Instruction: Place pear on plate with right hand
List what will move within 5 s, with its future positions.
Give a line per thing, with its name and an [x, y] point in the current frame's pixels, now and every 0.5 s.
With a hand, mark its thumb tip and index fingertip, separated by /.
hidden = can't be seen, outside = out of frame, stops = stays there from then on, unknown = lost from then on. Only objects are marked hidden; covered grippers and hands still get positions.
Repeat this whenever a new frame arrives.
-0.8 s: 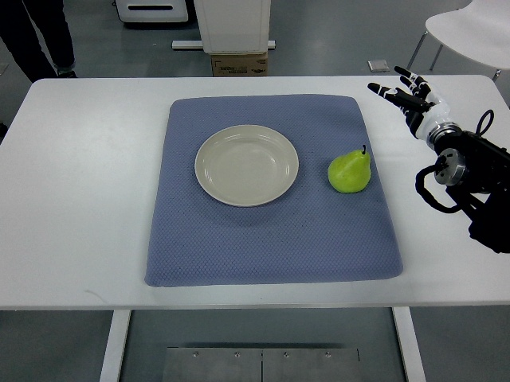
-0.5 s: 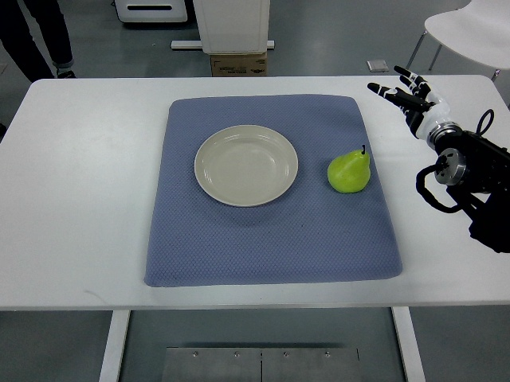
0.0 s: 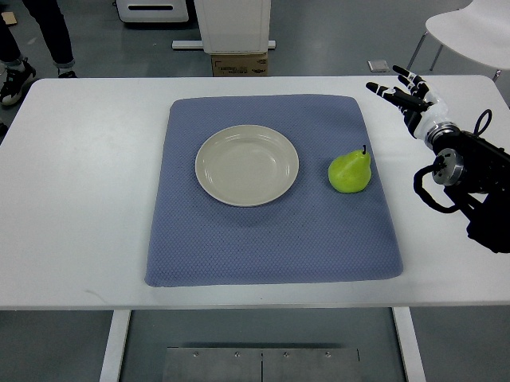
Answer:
black and white robot hand: [367, 84]/[394, 68] [368, 83]/[396, 65] [359, 78]/[385, 57] [364, 87]/[383, 50] [366, 147]/[378, 98] [360, 177]/[368, 124] [349, 189]/[355, 136] [345, 191]/[349, 141] [344, 188]/[348, 139] [340, 184]/[344, 137] [337, 186]/[340, 140]

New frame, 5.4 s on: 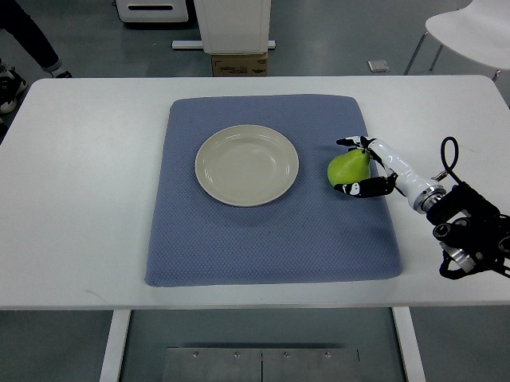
green pear: [349, 170] [349, 171] [347, 164] [346, 142] [314, 131] [256, 146] [250, 154] [263, 153] stops
black and white robot hand: [335, 187]/[337, 142] [338, 193]/[338, 148] [335, 185]/[338, 142] [333, 164]/[337, 121] [302, 153]/[304, 110] [246, 169]/[244, 125] [241, 176]/[238, 133] [252, 176]/[249, 129] [263, 163]/[260, 109] [309, 130]/[315, 77] [361, 116]/[379, 70]

